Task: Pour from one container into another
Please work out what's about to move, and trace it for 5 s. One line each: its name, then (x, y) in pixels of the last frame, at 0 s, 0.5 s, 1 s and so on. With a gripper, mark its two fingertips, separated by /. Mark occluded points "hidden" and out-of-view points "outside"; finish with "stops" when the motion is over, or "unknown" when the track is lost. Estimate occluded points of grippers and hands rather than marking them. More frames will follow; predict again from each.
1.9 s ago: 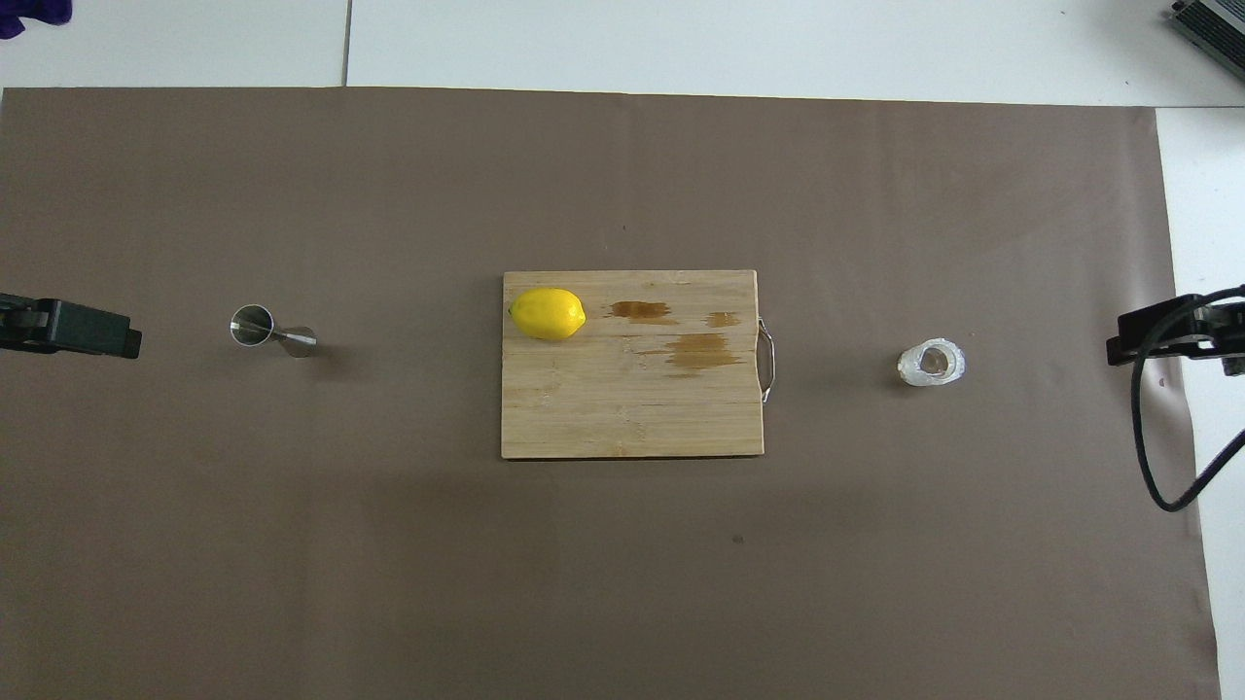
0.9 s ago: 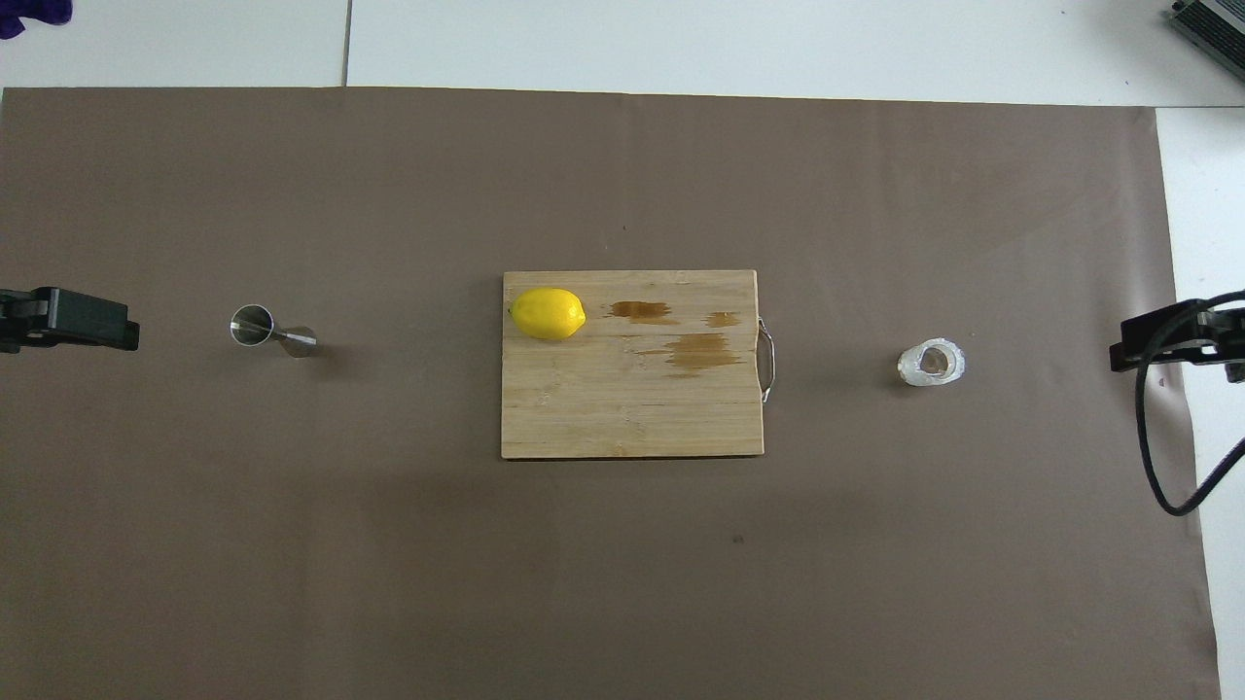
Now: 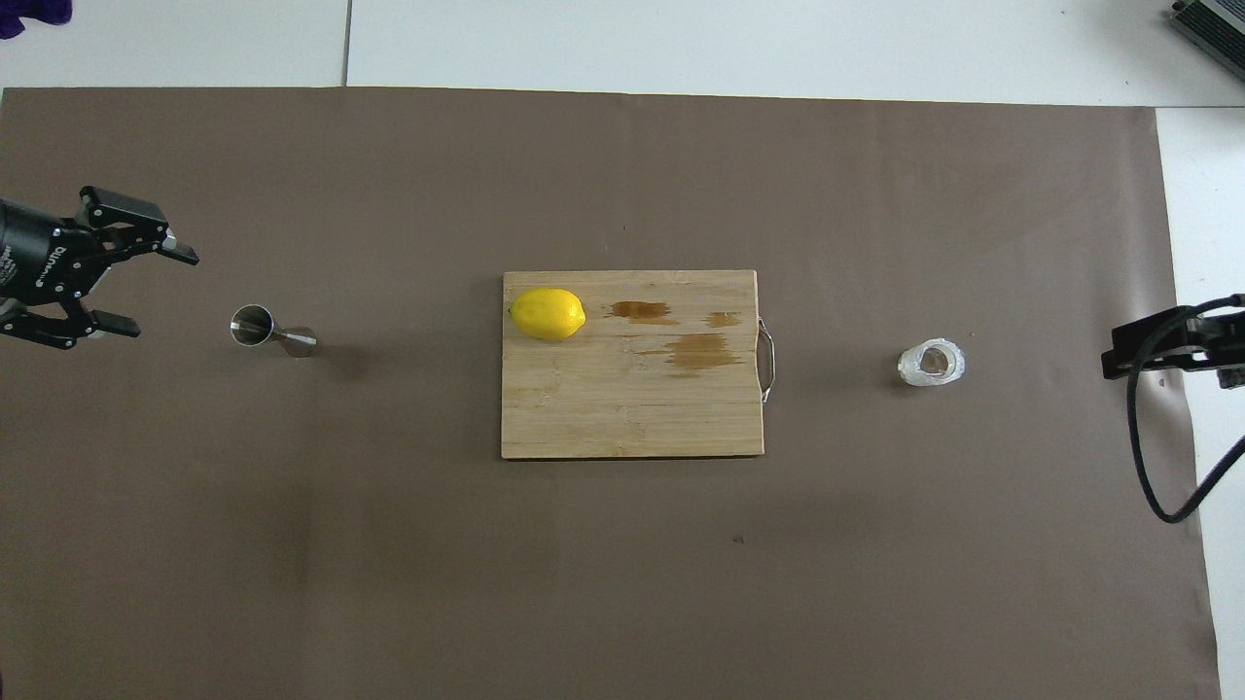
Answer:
robot's left gripper: (187, 257)/(131, 324) (199, 247)/(172, 327) (224, 256)/(213, 333) (248, 284)/(244, 357) (256, 288)/(255, 360) (254, 286)/(254, 359) (255, 287)/(256, 358) (258, 296)/(260, 354) stops

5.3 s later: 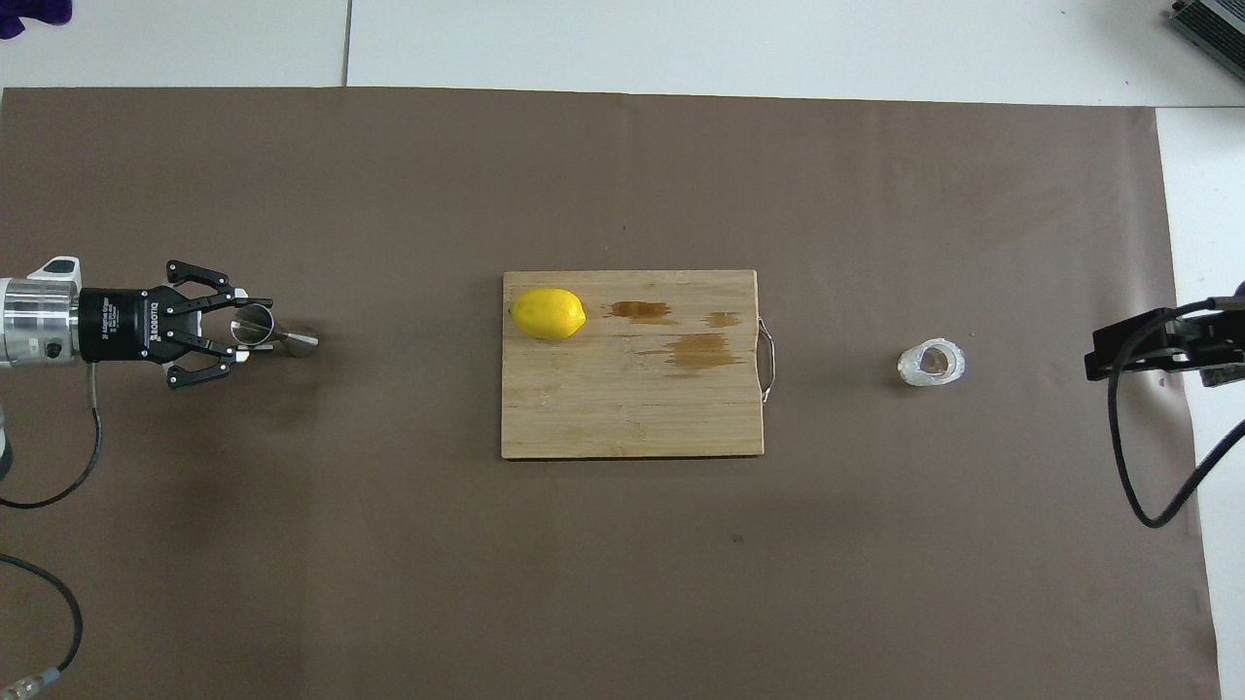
steel jigger: (272, 332) (281, 314) (359, 297) (485, 293) (608, 303) (656, 325) (679, 348) (684, 363) (684, 370) (687, 376) (689, 379)
robot's left gripper: (266, 305)/(267, 344) (267, 290)/(269, 331) (360, 267)/(360, 309) (488, 255)/(491, 298) (614, 274)/(624, 316) (670, 300)/(689, 338) (684, 327)/(705, 364) (682, 341)/(703, 376) (681, 342)/(701, 378) (669, 333)/(702, 391) (662, 326)/(699, 391)
robot's right gripper: (1204, 372)/(1095, 367) (1202, 372)/(1093, 367) (1200, 372)/(1091, 367) (1200, 372)/(1091, 367) (1203, 372)/(1094, 367) (1204, 372)/(1094, 367) (1204, 372)/(1094, 367) (1202, 372)/(1093, 367) (1202, 372)/(1093, 367) (1205, 372)/(1095, 367) (1212, 390)/(1109, 397)

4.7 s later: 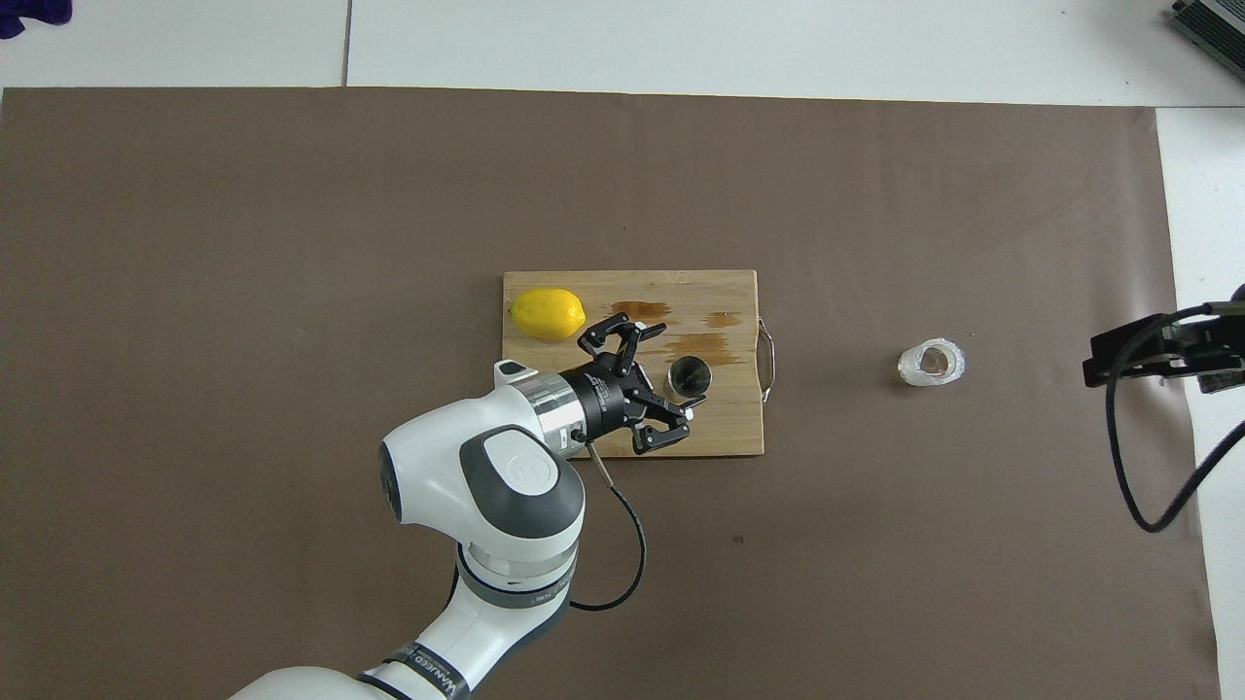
robot's left gripper: (661, 327)/(699, 392) (668, 334)/(705, 400) (667, 334)/(705, 402) (647, 313)/(675, 388) (578, 297)/(586, 377) (496, 272)/(482, 352) (437, 267)/(392, 332) (342, 257)/(274, 295) (283, 263)/(206, 274) (212, 273)/(123, 275) (159, 303)/(58, 303)
robot's right gripper: (1202, 379)/(1093, 373) outside/(1168, 427) (1239, 427)/(1177, 481) (1205, 383)/(1172, 461) (1142, 368)/(1129, 445) (1070, 333)/(1055, 401) (990, 321)/(980, 387) (951, 333)/(946, 398) (927, 329)/(924, 395) (918, 335)/(917, 397) (910, 347)/(909, 382)

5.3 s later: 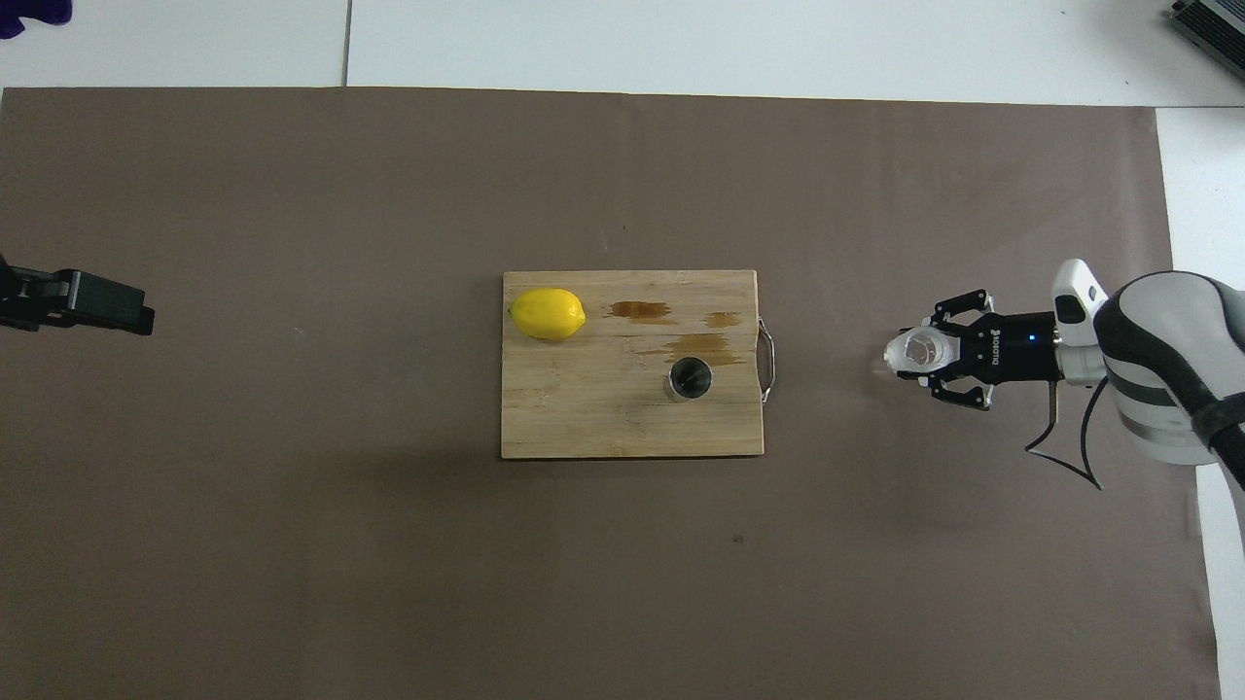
small clear glass: (918, 352) (886, 335) (806, 329) (761, 337) (728, 352) (724, 358) (720, 361) stops
robot's right gripper: (900, 334)/(898, 370) (872, 318)/(869, 358) (794, 316)/(790, 357) (754, 325)/(748, 367) (731, 338)/(725, 380) (733, 343)/(727, 384) (735, 344)/(728, 386) (739, 339)/(733, 382) stops

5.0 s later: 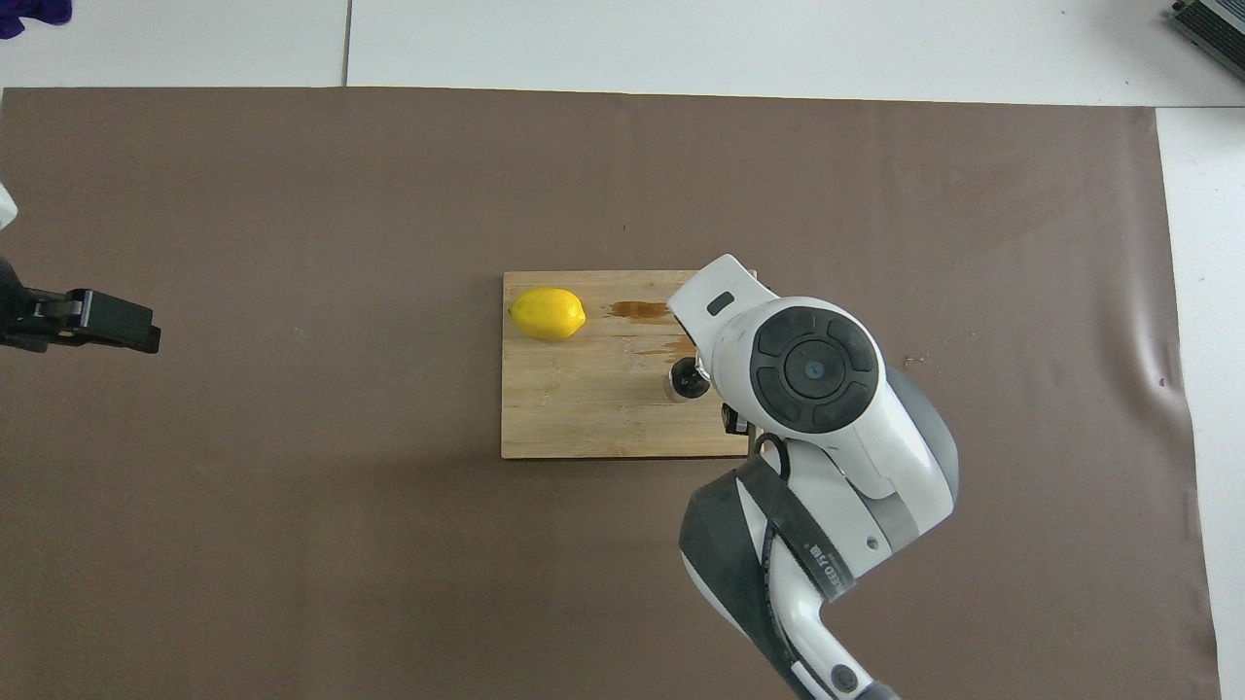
small clear glass: (714, 364) (714, 364) (712, 360) (740, 343) (805, 321) (905, 315) (927, 346) (921, 354) (910, 353) stops
robot's left gripper: (146, 338)/(39, 338) (146, 338)/(39, 338) (146, 338)/(39, 338) (146, 338)/(39, 338) (146, 338)/(39, 338) (146, 338)/(39, 338) (148, 338)/(41, 338) (150, 327)/(43, 327) (152, 320)/(44, 318) stops
robot's right gripper: (737, 334)/(732, 377) (736, 334)/(731, 378) (731, 337)/(724, 381) (747, 327)/(735, 372) (799, 299)/(787, 344) (895, 295)/(885, 336) (925, 331)/(920, 369) (900, 334)/(894, 370) (896, 332)/(890, 372) (909, 316)/(899, 381) (942, 336)/(936, 403)

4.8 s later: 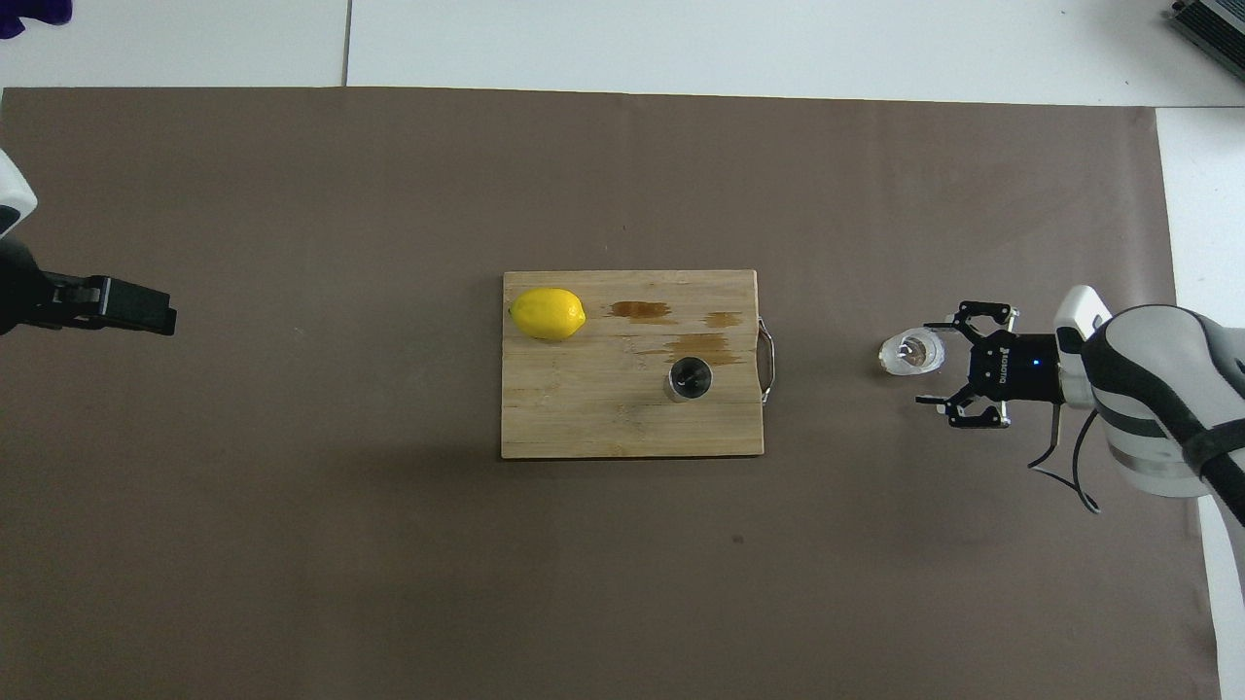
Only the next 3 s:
robot's right gripper: (927, 330)/(920, 396) (978, 334)/(970, 402) (1045, 316)/(1016, 377) (1097, 301)/(1038, 338) (1149, 342)/(1065, 343) (1236, 353)/(1131, 334) (1221, 345)/(1112, 332)

